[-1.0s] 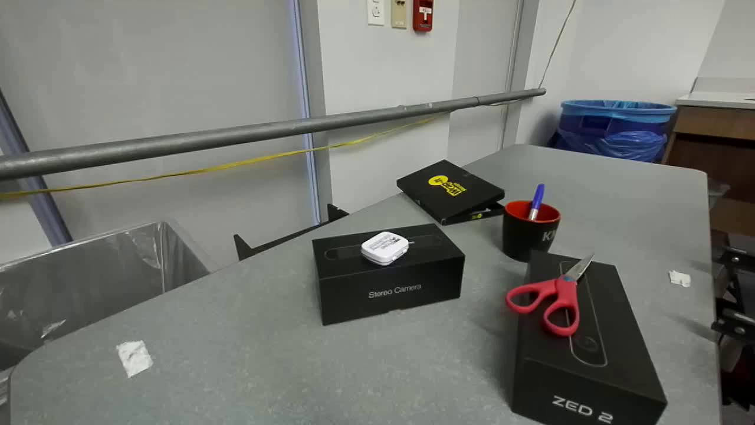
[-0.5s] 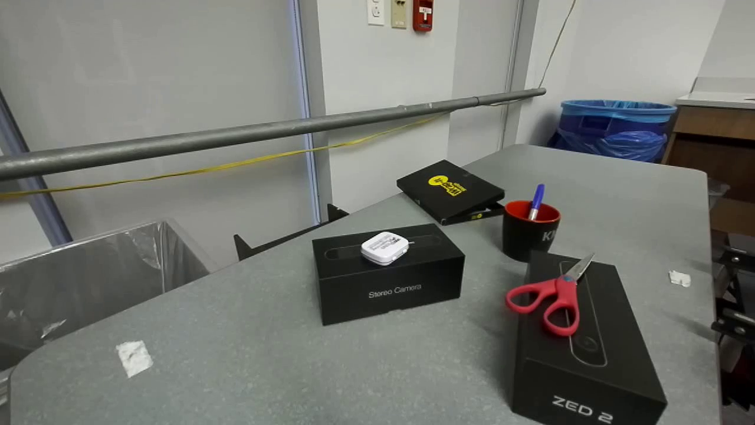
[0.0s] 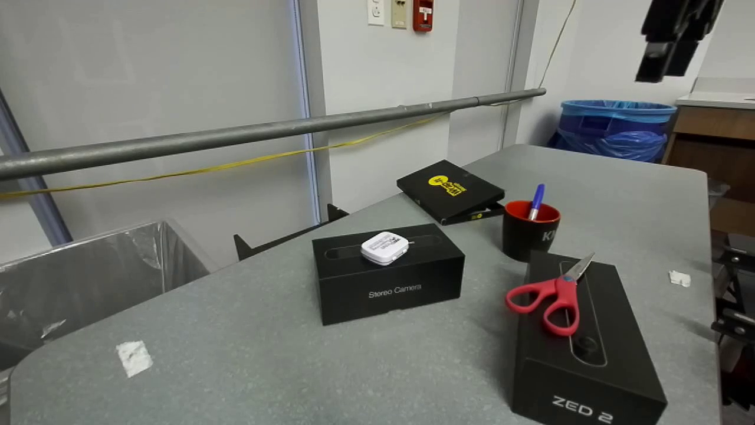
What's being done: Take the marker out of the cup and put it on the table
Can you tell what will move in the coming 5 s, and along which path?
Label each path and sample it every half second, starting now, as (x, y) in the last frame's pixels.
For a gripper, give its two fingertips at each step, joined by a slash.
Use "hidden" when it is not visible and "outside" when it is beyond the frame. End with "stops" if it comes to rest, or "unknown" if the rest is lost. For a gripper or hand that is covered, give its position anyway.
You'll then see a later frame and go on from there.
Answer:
blue-capped marker: (532, 217) (532, 217) (532, 217) (532, 217) (532, 217) (532, 217) (532, 217) (536, 216) (550, 203) (561, 142) (570, 172)
black cup with red interior: (530, 230) (530, 230) (530, 230) (530, 230) (530, 230) (530, 230) (530, 230) (533, 231) (549, 235) stops
black robot gripper: (648, 80)/(675, 74) (623, 95)/(654, 90) (584, 120)/(622, 115) (552, 152)/(596, 144) (535, 173)/(583, 164) (533, 185)/(582, 174) (528, 193)/(574, 185) (531, 198)/(553, 193) (535, 181)/(542, 178) (550, 119)/(557, 116) (557, 150)/(563, 148)

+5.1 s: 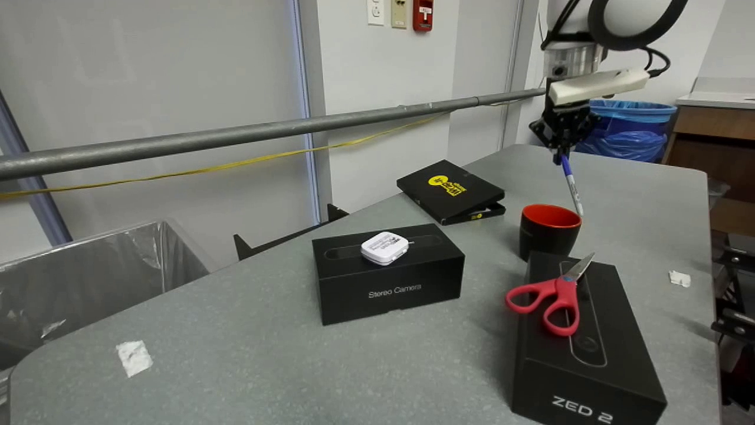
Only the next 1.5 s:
blue-capped marker: (572, 185) (559, 201) hidden hidden
black robot gripper: (558, 164)/(564, 163) (540, 185)/(552, 183) (521, 182)/(551, 176) (508, 175)/(551, 168)

